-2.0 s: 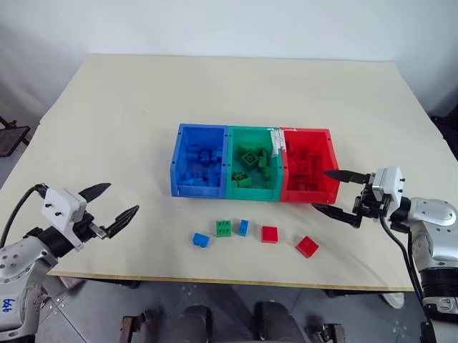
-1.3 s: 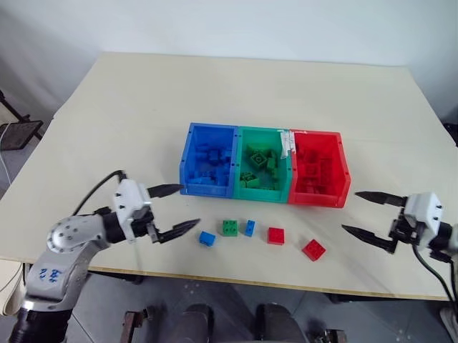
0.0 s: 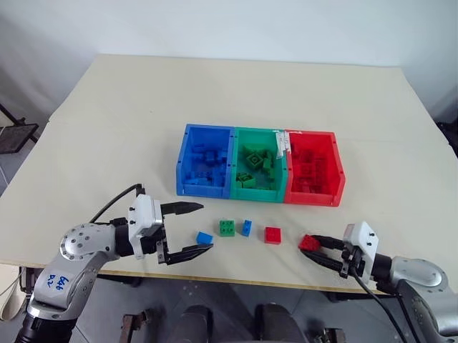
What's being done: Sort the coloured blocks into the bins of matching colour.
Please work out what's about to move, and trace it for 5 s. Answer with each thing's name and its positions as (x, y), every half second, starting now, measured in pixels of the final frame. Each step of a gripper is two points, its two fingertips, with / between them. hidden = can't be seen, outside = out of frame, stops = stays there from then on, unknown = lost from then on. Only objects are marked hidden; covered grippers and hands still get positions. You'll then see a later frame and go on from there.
red square block: (309, 244) (311, 161) (322, 173) (321, 174) (325, 175) (326, 175) (325, 175) (324, 175) (324, 176) (318, 174) (320, 175)
red square block: (273, 235) (273, 235) (275, 237) (273, 235) (276, 236) (280, 230) (295, 194) (308, 162) (311, 156) (306, 154) (307, 155)
left gripper: (204, 207)/(213, 245) (191, 199)/(205, 233) (176, 196)/(193, 226) (190, 191)/(205, 224) (172, 203)/(187, 234) (172, 208)/(187, 241) (176, 199)/(191, 231) (178, 190)/(194, 221) (137, 202)/(156, 228) (175, 192)/(188, 225) (179, 202)/(193, 236)
right gripper: (311, 236)/(300, 249) (319, 156)/(301, 167) (327, 151)/(305, 173) (355, 189)/(342, 219) (288, 212)/(286, 245) (278, 219)/(275, 240) (299, 185)/(289, 206) (317, 151)/(302, 179) (326, 189)/(319, 224) (300, 204)/(296, 239) (255, 215)/(250, 245)

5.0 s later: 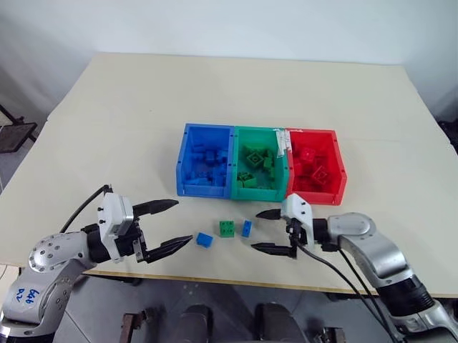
red square block: (320, 175) (321, 175) hidden (318, 174) (318, 174) (318, 174) (326, 177) (328, 177) (330, 177) (326, 176) (325, 176)
red square block: (307, 155) (308, 155) (302, 154) (306, 154) (306, 154) (305, 154) (313, 156) (316, 156) (318, 156) (313, 155) (313, 155)
narrow blue block: (246, 229) (246, 227) (213, 172) (194, 158) (193, 159) (193, 158) (202, 156) (205, 157) hidden hidden (201, 156)
green square block: (227, 229) (227, 229) (223, 229) (225, 230) (225, 230) (225, 229) (231, 227) (237, 221) (264, 145) (267, 178) (267, 179)
left gripper: (179, 202)/(193, 236) (179, 204)/(193, 238) (155, 208)/(176, 234) (132, 216)/(155, 241) (155, 208)/(172, 239) (195, 207)/(203, 239) (223, 210)/(230, 239) (230, 216)/(234, 230) (254, 139)/(261, 156) (243, 142)/(258, 173) (155, 195)/(169, 227)
right gripper: (255, 215)/(250, 245) (245, 219)/(241, 234) (218, 164)/(208, 183) (202, 135)/(187, 166) (292, 187)/(286, 224) (342, 214)/(336, 249) (321, 207)/(315, 247) (320, 205)/(313, 244) (328, 204)/(315, 237) (336, 189)/(318, 222) (312, 182)/(301, 217)

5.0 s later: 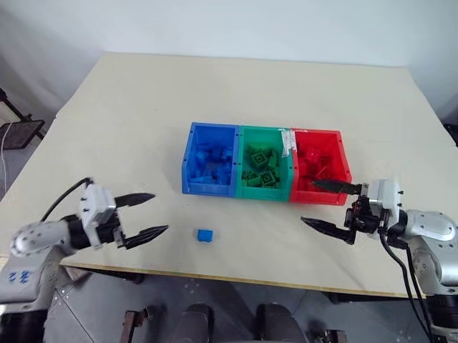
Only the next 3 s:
blue block: (205, 235) (205, 235) (204, 235) (203, 235) (206, 212) (209, 189) (211, 176)
left gripper: (155, 195)/(169, 227) (161, 209)/(172, 234) (183, 219)/(189, 238) (200, 227)/(202, 242) (184, 207)/(190, 227) (167, 188)/(179, 213) (151, 186)/(166, 214)
right gripper: (312, 182)/(301, 217) (312, 195)/(304, 231) (322, 201)/(312, 236) (328, 204)/(316, 239) (327, 194)/(313, 228) (327, 184)/(310, 216) (323, 181)/(307, 212)

